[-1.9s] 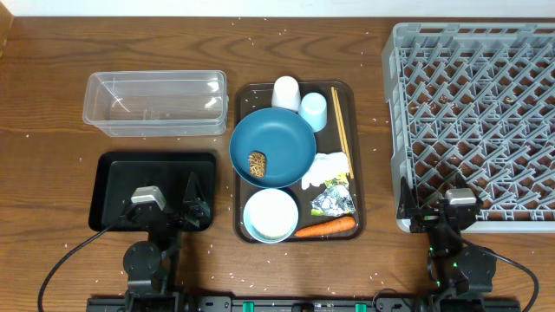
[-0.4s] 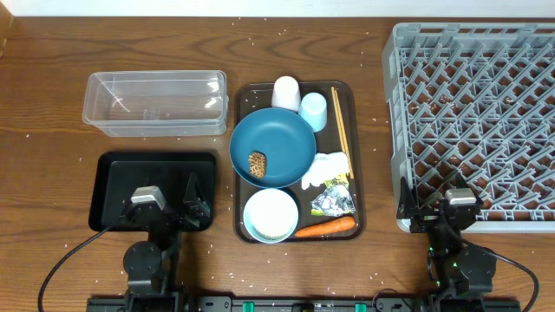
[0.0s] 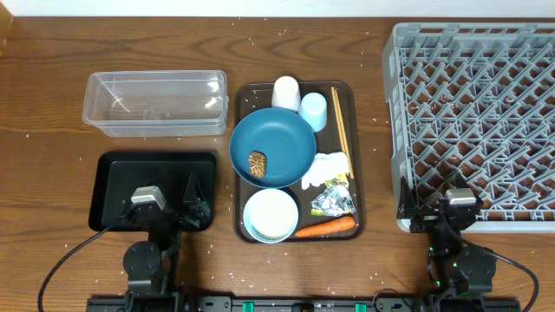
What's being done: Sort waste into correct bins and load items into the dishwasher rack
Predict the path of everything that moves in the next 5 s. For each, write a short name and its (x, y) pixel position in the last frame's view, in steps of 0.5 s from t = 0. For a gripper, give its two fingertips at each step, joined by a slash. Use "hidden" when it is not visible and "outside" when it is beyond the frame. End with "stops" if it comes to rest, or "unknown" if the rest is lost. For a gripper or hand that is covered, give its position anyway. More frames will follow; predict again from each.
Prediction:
robot's left gripper: (153, 180)/(194, 174) (153, 180)/(194, 174) (195, 182)/(222, 182) (226, 193)/(240, 197) (221, 212)/(246, 204) (248, 214)/(288, 213) (269, 216)/(312, 220) (269, 216)/(310, 219) (277, 210)/(310, 212) (276, 210)/(299, 210) (282, 212)/(297, 212)

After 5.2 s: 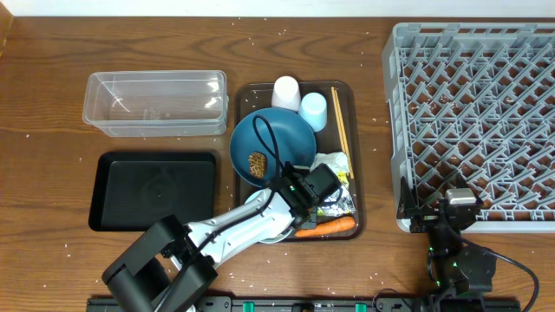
light blue bowl: (271, 215) (268, 211) (264, 213) (254, 204) (222, 187) (188, 171) (182, 172) (171, 172) (161, 171) stops
white rice: (271, 214) hidden hidden hidden hidden (183, 178) (174, 190) (161, 206) stops
robot's left gripper: (288, 214)/(297, 215) (290, 214)/(291, 214) (285, 217)/(286, 217) (288, 209)/(289, 209) (239, 172)/(240, 172) (201, 153)/(202, 152) (182, 159)/(182, 159) (170, 159)/(170, 159) (154, 159)/(154, 159) (148, 159)/(148, 158) (154, 159)/(154, 158)

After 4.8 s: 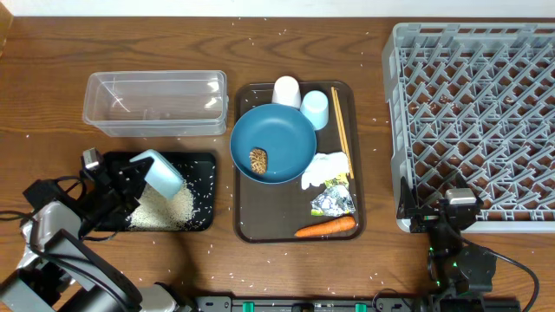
light blue bowl: (159, 173) (160, 171) (155, 165) (157, 161) (161, 158) (161, 156) (157, 153) (154, 151) (144, 136) (131, 123) (118, 115)
robot's left gripper: (153, 160)/(153, 160) (154, 158)/(154, 157) (149, 154)/(149, 153) (153, 142)/(152, 141) (152, 137)/(152, 136) (154, 138)/(154, 138) (144, 134)/(144, 134) (143, 132)/(142, 132) (142, 125)/(142, 124) (133, 114)/(133, 114) (121, 105)/(121, 105)

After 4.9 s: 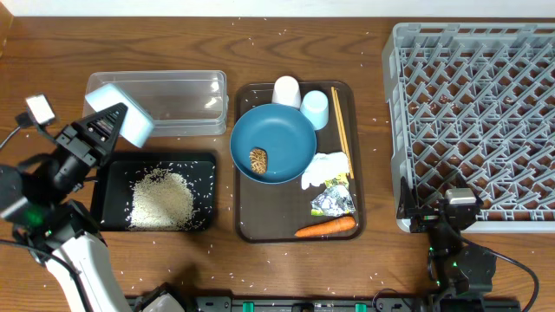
light blue bowl: (121, 114) (108, 117) (97, 133) (93, 197) (127, 206) (207, 201) (238, 206) (263, 211) stops
robot's left gripper: (122, 105)/(122, 105) (119, 105)/(119, 104) (100, 125)/(100, 124) (105, 175)/(106, 174) (147, 180)/(148, 180) (232, 192)/(233, 192) (277, 210)/(278, 210) (287, 215)/(288, 215) (283, 216)/(290, 217) (291, 203)/(300, 204) (282, 173)/(302, 179)

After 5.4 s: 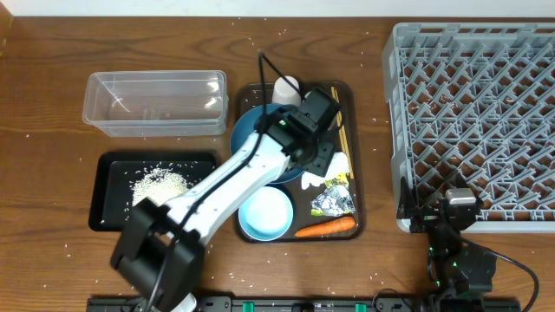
dark blue plate: (273, 144) (273, 144) (273, 143) (271, 142) (273, 143) (254, 145) (205, 150) (181, 153) (158, 157) (173, 158) (189, 159)
brown mushroom: hidden hidden hidden (254, 157) hidden hidden (205, 172) (191, 186) (178, 200) (172, 199) (165, 198)
robot's left gripper: (302, 152)/(326, 161) (295, 145)/(320, 155) (296, 150)/(315, 157) (302, 155)/(308, 158) (313, 156)/(314, 157) (303, 150)/(304, 150) (230, 130)/(232, 130) (177, 140)/(178, 139) (142, 133)/(142, 133) (134, 135)/(133, 135) (145, 133)/(145, 133)

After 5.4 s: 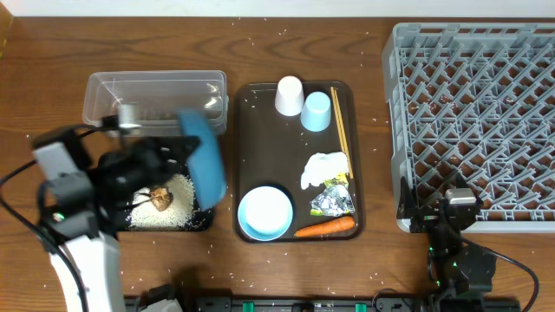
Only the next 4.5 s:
dark blue plate: (201, 159) (235, 148) (268, 137) (264, 141) (270, 145) stops
robot's left gripper: (205, 142)/(205, 142) (281, 142)/(282, 142) (297, 135)/(298, 135) (297, 141)/(298, 141) (304, 142)/(305, 143) (297, 151)/(309, 153) (284, 208)/(294, 210) (308, 218)/(330, 230) (302, 209)/(334, 231) (315, 213)/(335, 241)

